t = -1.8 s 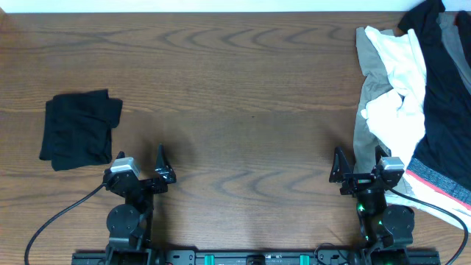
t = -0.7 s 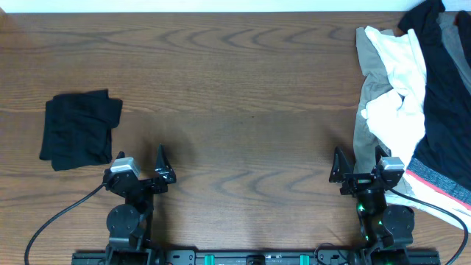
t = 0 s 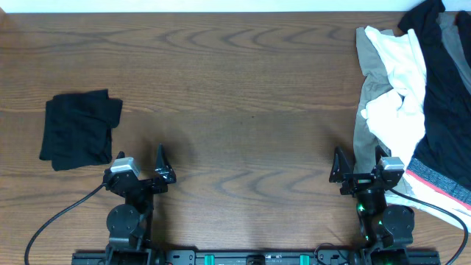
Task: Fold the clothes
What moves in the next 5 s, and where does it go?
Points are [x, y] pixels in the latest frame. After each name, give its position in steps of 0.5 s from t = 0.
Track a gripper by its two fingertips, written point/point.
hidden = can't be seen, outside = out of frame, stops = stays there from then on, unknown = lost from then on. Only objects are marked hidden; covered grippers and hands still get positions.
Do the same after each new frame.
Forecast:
black leggings with red-trimmed waistband: [446, 107] [446, 107] [446, 107] [446, 107] [446, 107] [446, 107] [446, 107] [446, 107] [446, 98] [440, 87] [407, 90]
robot's right gripper: [337, 148]/[374, 147] [337, 148]/[374, 147] [337, 148]/[374, 147] [343, 146]/[381, 148] [348, 134]/[390, 138] [389, 137]/[426, 156] [419, 152]/[443, 173] [412, 162]/[428, 176] [420, 170]/[420, 170] [425, 121]/[425, 121] [322, 124]/[322, 124]

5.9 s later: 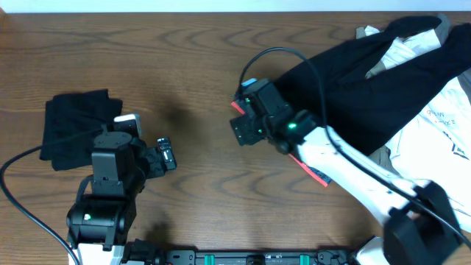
black leggings with red-trimmed waistband: [349, 94] [349, 94] [349, 94] [349, 94] [346, 93] [344, 92] [262, 87] [263, 88] [263, 89] [258, 90] [254, 91]
robot's left gripper: [130, 144]/[169, 138] [173, 111]/[206, 110] [215, 114]/[242, 115] [228, 107]/[250, 110] [242, 109]/[243, 109] [222, 89]/[223, 89] [120, 73]/[137, 66] [169, 141]/[194, 128] [190, 158]/[217, 147] [203, 154]/[204, 154] [156, 152]/[157, 152]
robot's right gripper: [235, 124]/[262, 111] [306, 107]/[345, 101] [313, 120]/[354, 115] [313, 121]/[355, 117] [314, 123]/[355, 119] stops

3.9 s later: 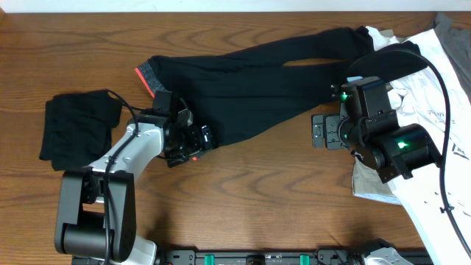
black leggings with red-trimmed waistband: [263, 88] [259, 89] [255, 90] [243, 93] [233, 96] stops
white printed T-shirt: [427, 125] [427, 125] [427, 125] [427, 125] [427, 125] [428, 125] [432, 123] [434, 126] [437, 129] stops
khaki shorts: [384, 124] [384, 124] [384, 124] [384, 124] [384, 124] [386, 124] [395, 126] [399, 127] [403, 129] [405, 131] [407, 132]
robot's left gripper: [189, 158]/[217, 147] [203, 154]/[204, 153] [174, 157]/[175, 157] [130, 152]/[130, 152] [134, 157]/[135, 157] stops
robot's right gripper: [314, 124]/[355, 120] [315, 126]/[356, 122] [315, 126]/[356, 122] [318, 125]/[360, 122] [366, 130]/[366, 130] [366, 130]/[366, 130] [424, 139]/[424, 139] [433, 98]/[440, 102] [396, 79]/[408, 82] [376, 86]/[389, 89] [411, 81]/[411, 81]

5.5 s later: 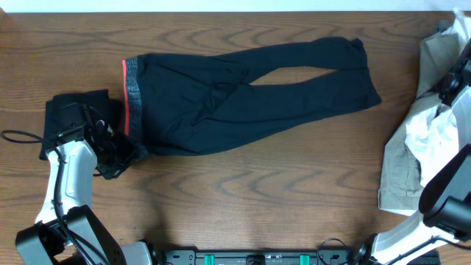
black leggings with red-trimmed waistband: [233, 96] [233, 96] [232, 97] [232, 99] [231, 100] [230, 106] [228, 113] [226, 120] [225, 121] stops
khaki shorts: [417, 131] [410, 130] [404, 130] stops
dark grey garment: [456, 54] [452, 59] [448, 63] stops
robot's left gripper: [135, 157]/[135, 157] [135, 158]/[135, 157] [135, 158]/[135, 157] [131, 158]/[132, 158] [128, 160]/[129, 160] [121, 173]/[121, 173] [111, 178]/[111, 178] [110, 179]/[123, 168] [123, 141]/[131, 136] [149, 153]/[157, 149] [152, 171]/[161, 167]
robot's right gripper: [469, 95]/[469, 95] [455, 119]/[461, 123] [405, 69]/[416, 72] [357, 82]/[364, 83] [351, 104]/[360, 105] [350, 141]/[363, 142] [350, 157]/[364, 159] [347, 155]/[362, 157] [355, 111]/[374, 113] [346, 130]/[361, 130] [346, 157]/[361, 161]

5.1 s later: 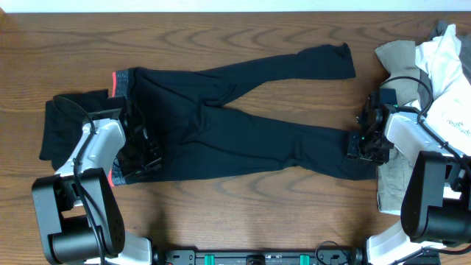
black leggings with red-trimmed waistband: [225, 125] [226, 129] [227, 130] [227, 130] [227, 130] [227, 130] [229, 131] [231, 132] stops
robot's left gripper: [152, 174]/[160, 170] [142, 183]/[151, 180] [144, 183]/[146, 182] [127, 125]/[144, 118] [150, 128]/[166, 123] [151, 133]/[167, 128] [151, 135]/[167, 131] [152, 138]/[167, 133] [152, 139]/[167, 134] [152, 139]/[167, 134] [152, 135]/[167, 130]
robot's right gripper: [347, 160]/[363, 164] [359, 167]/[375, 175] [360, 170]/[378, 178] [370, 103]/[397, 110] [339, 84]/[366, 84] [334, 77]/[354, 76] [343, 91]/[343, 91] [368, 86]/[368, 86] [371, 80]/[371, 80] [360, 74]/[375, 79] [353, 87]/[362, 89]

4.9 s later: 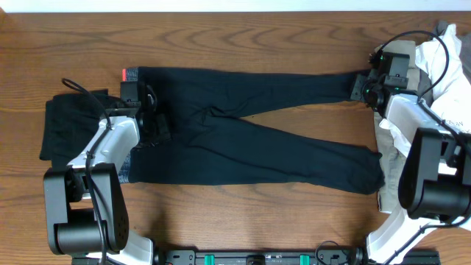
black leggings with red-trimmed waistband: [235, 131] [235, 131] [235, 131] [234, 131] [233, 134] [233, 137] [233, 138] [233, 140] stops
robot's left gripper: [152, 138]/[167, 133] [151, 122]/[166, 117] [148, 100]/[163, 96] [152, 119]/[167, 115] [141, 130]/[156, 125] stops
robot's right gripper: [354, 85]/[363, 87] [355, 94]/[365, 96] [344, 93]/[356, 94] [341, 97]/[354, 98] [342, 114]/[351, 115] [342, 86]/[355, 86] [336, 91]/[349, 92] [339, 121]/[350, 122] [352, 128]/[364, 131] [335, 101]/[350, 99] [309, 118]/[319, 107]

